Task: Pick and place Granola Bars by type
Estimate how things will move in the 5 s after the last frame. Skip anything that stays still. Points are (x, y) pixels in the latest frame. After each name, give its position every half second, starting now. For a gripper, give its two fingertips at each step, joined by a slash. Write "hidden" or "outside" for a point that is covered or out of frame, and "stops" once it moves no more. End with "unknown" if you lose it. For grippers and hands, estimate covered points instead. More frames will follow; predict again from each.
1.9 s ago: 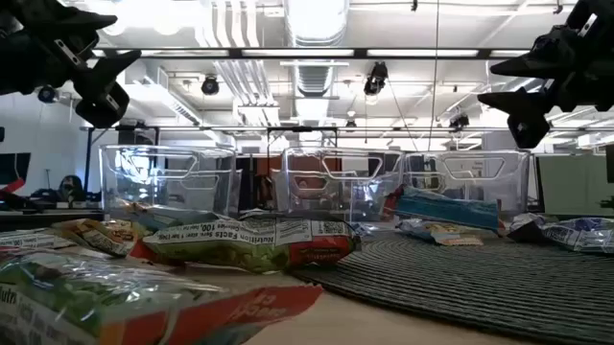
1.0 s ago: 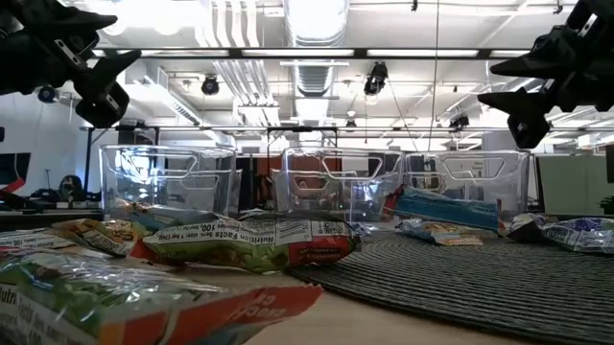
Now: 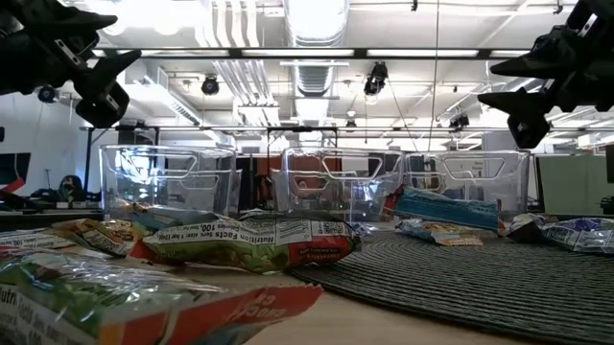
robot's right gripper: (490, 74)/(479, 99) (490, 73)/(479, 98) (473, 73)/(471, 102) outside/(464, 8) outside/(588, 34) outside outside outside outside (502, 63)/(508, 70) (475, 98)/(490, 110)

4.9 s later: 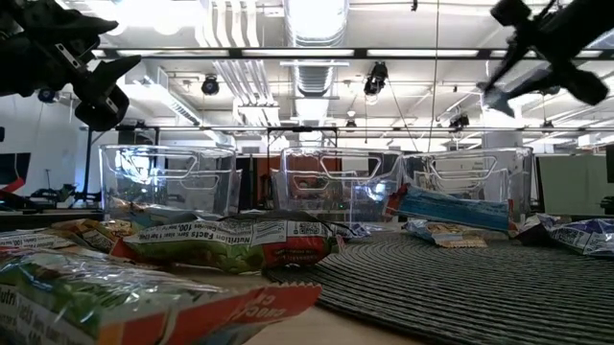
robot's left gripper: (135, 64)/(116, 36) (135, 65)/(116, 37) (144, 60)/(129, 31) (152, 38)/(143, 12) (154, 33)/(145, 6) (161, 43)/(154, 15) (156, 88)/(162, 66) (165, 77)/(168, 59) (203, 136)/(192, 128) (233, 188)/(218, 184) (205, 240)/(189, 244)
robot's right gripper: (481, 91)/(494, 103) (450, 92)/(468, 107) (456, 90)/(460, 103) (503, 107)/(487, 116) (505, 161)/(475, 160) (474, 193)/(455, 183) (460, 139)/(448, 139) (472, 138)/(460, 138) (473, 139)/(460, 138) (483, 142)/(466, 139) (483, 142)/(466, 139)

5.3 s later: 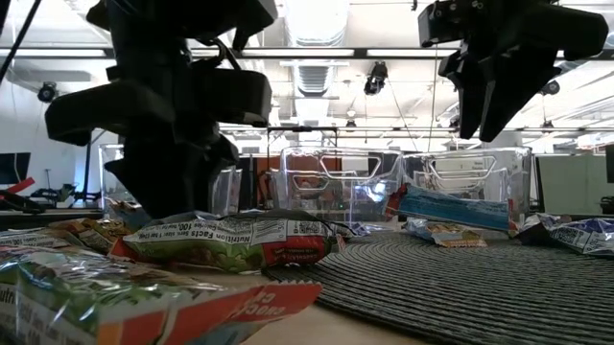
light blue granola bar with orange ends: (161, 217) (268, 80) (323, 90) (327, 151) (330, 203) (326, 214) stops
teal granola bar with red ends: (451, 208) (451, 208) (451, 208) (451, 208) (451, 208) (451, 208) (451, 208) (451, 208) (449, 208) (417, 105) (406, 56)
robot's left gripper: (202, 248)/(192, 252) (282, 103)/(284, 96) (325, 111)/(331, 105) (312, 148)/(319, 143) (318, 138)/(338, 122) (330, 59)/(347, 27) (328, 47)/(346, 11) (328, 47)/(346, 11) (327, 49)/(346, 12) (333, 40)/(350, 1) outside
robot's right gripper: (483, 141)/(465, 139) (442, 60)/(447, 69) (437, 45)/(449, 56) (454, 76)/(462, 83) (462, 82)/(464, 89) (494, 129)/(476, 138) (505, 214)/(482, 205) (484, 227)/(466, 216) (479, 231)/(470, 224) (442, 128)/(439, 129) (420, 74)/(419, 78)

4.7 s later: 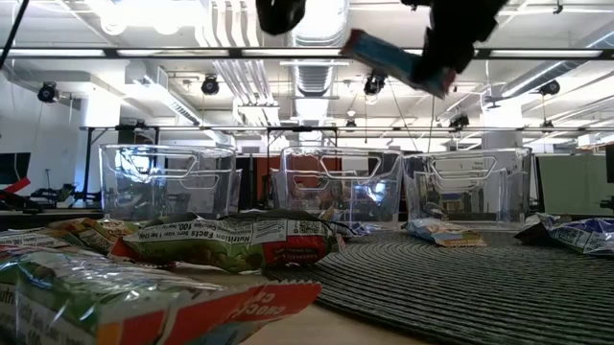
teal granola bar with red ends: (398, 63) (413, 49) (406, 37) (412, 48) (413, 52) (412, 51) (384, 63) (318, 95) (205, 107) (150, 196) (158, 213)
robot's left gripper: outside outside (339, 21)/outside (346, 37)/(358, 20) (371, 45)/(384, 28) (377, 48)/(388, 33) (380, 45)/(384, 39) (301, 80)/(303, 80) (208, 86)/(210, 89) (191, 99)/(200, 104) (212, 49)/(222, 42)
robot's right gripper: (413, 82)/(413, 85) (433, 68)/(432, 73) (424, 60)/(422, 65) (440, 76)/(437, 80) (433, 72)/(430, 76) (433, 72)/(430, 76) (428, 68)/(425, 72) (453, 80)/(450, 77) (454, 77)/(456, 75) (461, 87)/(460, 85) (470, 93)/(458, 102)

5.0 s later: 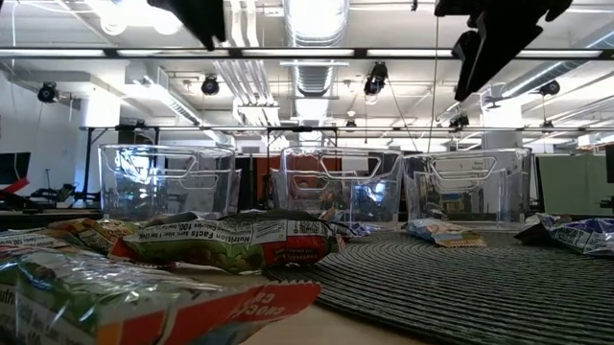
granola bar with white label: (33, 241) (33, 241) (33, 241) (30, 241) (71, 187) (142, 98) (178, 104) (186, 171) (188, 210) stops
robot's left gripper: (212, 49)/(222, 42) (106, 160)/(132, 156) (27, 205)/(66, 200) outside/(32, 241) outside/(28, 253) (128, 115)/(145, 106) (178, 116)/(188, 114) (184, 124)/(199, 121) (235, 33)/(249, 14) outside outside
robot's right gripper: (470, 93)/(458, 102) (476, 112)/(471, 122) (473, 142)/(467, 146) (463, 145)/(458, 148) (466, 150)/(460, 152) (450, 139)/(445, 143) (435, 132)/(435, 138) (433, 133)/(435, 138) (444, 132)/(441, 141) (595, 167)/(533, 167) (577, 222)/(517, 210)

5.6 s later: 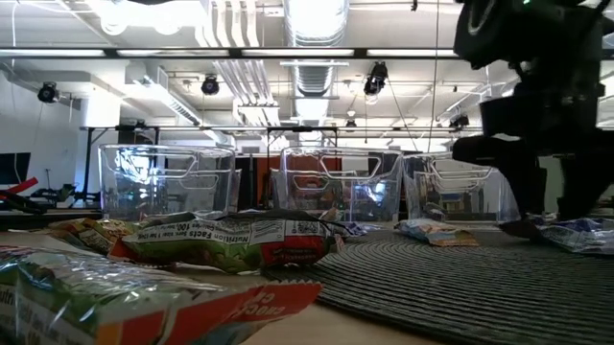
blue granola bar with red ends: (542, 228) (464, 78) (353, 34) (347, 42) (340, 49) (338, 52) (334, 64) (286, 103) (210, 154) (173, 189) (185, 195)
robot's left gripper: outside outside (262, 3)/outside (280, 25)/outside (288, 50)/(305, 22) (306, 60)/(323, 33) (312, 49)/(317, 41) (265, 79)/(270, 74) (189, 91)/(196, 90) (186, 97)/(200, 99) (210, 18)/(221, 5)
robot's right gripper: (563, 242)/(535, 238) (454, 86)/(450, 89) (344, 39)/(343, 43) (332, 64)/(331, 65) (331, 62)/(331, 63) (328, 59)/(328, 61) (329, 58)/(329, 60) (347, 19)/(349, 31) (374, 35)/(376, 43) (454, 83)/(438, 98) (484, 181)/(433, 165)

